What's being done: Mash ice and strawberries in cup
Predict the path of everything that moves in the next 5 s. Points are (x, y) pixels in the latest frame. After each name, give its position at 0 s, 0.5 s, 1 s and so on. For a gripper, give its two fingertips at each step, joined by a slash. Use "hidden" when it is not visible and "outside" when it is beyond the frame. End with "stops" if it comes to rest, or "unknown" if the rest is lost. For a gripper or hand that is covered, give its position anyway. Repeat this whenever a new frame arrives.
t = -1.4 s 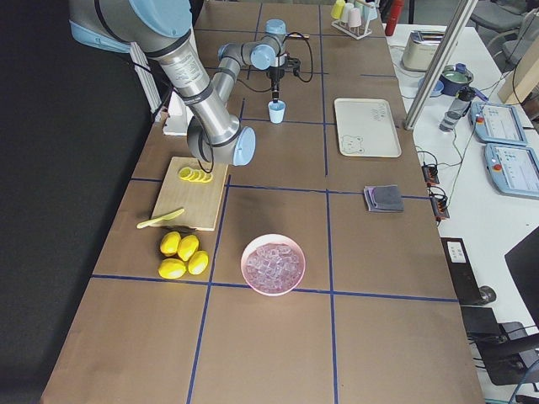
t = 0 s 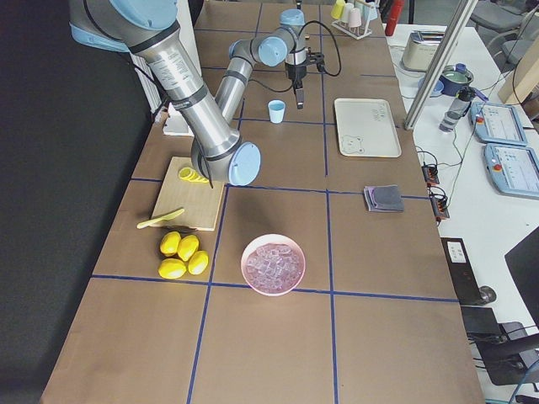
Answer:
red strawberry: hidden hidden hidden (286, 55) (286, 55) (286, 55) (286, 53) (286, 51) (286, 49) (286, 55) (285, 69)
robot's left gripper: (297, 5)/(296, 11) (287, 27)/(288, 34) (282, 41)/(283, 50) (282, 47)/(283, 55) (282, 50)/(284, 58) (283, 50)/(284, 58) (283, 53)/(284, 57) (283, 51)/(283, 54) (282, 46)/(283, 49) (283, 57)/(285, 61) (284, 81)/(287, 84)
robot's right gripper: (297, 97)/(300, 110) (311, 111)/(315, 128) (315, 128)/(319, 146) (315, 131)/(319, 149) (315, 132)/(319, 150) (315, 132)/(319, 150) (315, 132)/(320, 150) (316, 131)/(321, 150) (318, 152)/(324, 172) (314, 197)/(322, 220) (311, 234)/(318, 261)

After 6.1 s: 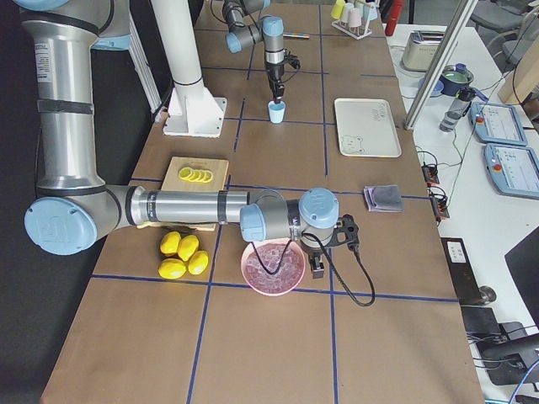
robot's left gripper: (274, 101)/(276, 104) (272, 100)/(276, 105) (276, 88)/(282, 96) (290, 65)/(293, 73) (295, 39)/(296, 48) (295, 20)/(293, 29) (299, 23)/(297, 31) (298, 27)/(297, 35) stops
robot's right gripper: (309, 242)/(315, 270) (309, 242)/(314, 271) (305, 249)/(310, 278) (306, 253)/(311, 283) stops

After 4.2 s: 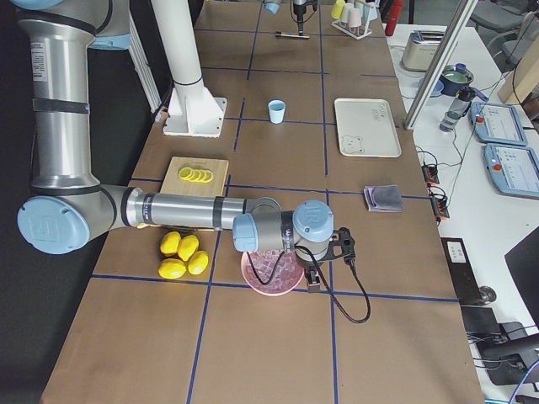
steel muddler with black tip: (292, 35) (292, 35) (292, 35) (292, 36) (292, 36) (296, 33) (305, 25) (312, 20) (312, 24) (311, 28) (304, 43)
robot's left gripper: (297, 29)/(298, 37) (298, 30)/(298, 38) (297, 32)/(297, 40) (296, 33)/(296, 41) (296, 36)/(296, 40) (298, 37)/(297, 39) (309, 29)/(308, 31) (320, 17)/(319, 19) (324, 9)/(322, 10) (319, 23)/(316, 25) (307, 40)/(303, 42)
robot's right gripper: (306, 255)/(311, 285) (306, 255)/(311, 285) (306, 255)/(311, 285) (306, 255)/(311, 284) (307, 253)/(312, 283) (307, 253)/(312, 283) (306, 252)/(312, 282) (304, 244)/(310, 274) (303, 241)/(309, 271) (303, 238)/(310, 267) (305, 237)/(311, 266)

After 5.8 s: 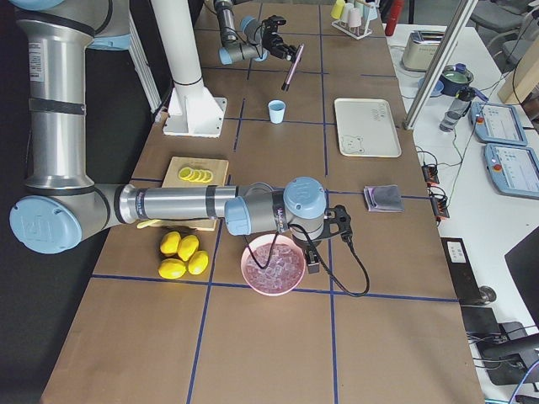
steel muddler with black tip: (293, 67) (291, 73) (289, 78) (287, 84) (287, 87) (287, 90) (286, 92) (284, 93) (284, 93) (285, 87) (293, 74)
robot's left gripper: (299, 62)/(294, 63) (292, 72)/(288, 73) (293, 77)/(289, 78) (292, 78)/(288, 79) (292, 80)/(288, 81) (292, 84)/(288, 85) (289, 86)/(285, 87) (288, 86)/(284, 87) (288, 86)/(284, 87) (289, 82)/(285, 83) (293, 63)/(288, 64)

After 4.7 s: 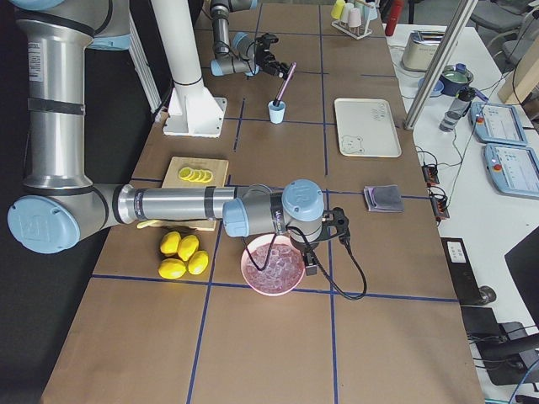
steel muddler with black tip: (286, 85) (297, 69) (309, 52) (314, 37) (312, 26) (299, 21) (293, 23) (288, 25) (289, 27) stops
robot's left gripper: (290, 78)/(286, 79) (296, 54)/(292, 55) (312, 47)/(309, 47) (326, 34)/(325, 34) (316, 23)/(316, 23) (301, 25)/(301, 25) (294, 30)/(295, 31) (292, 29)/(292, 30) (292, 29)/(292, 31) (294, 30)/(294, 32) (297, 31)/(297, 33)

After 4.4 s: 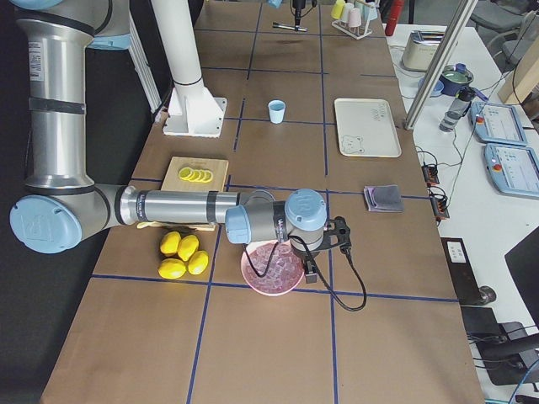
robot's left gripper: (294, 30)/(294, 32) (297, 30)/(297, 33) (297, 33)/(297, 35) (296, 35)/(296, 37) (296, 33)/(295, 37) (300, 28)/(299, 34) (303, 13)/(300, 19) outside/(300, 1) outside stops

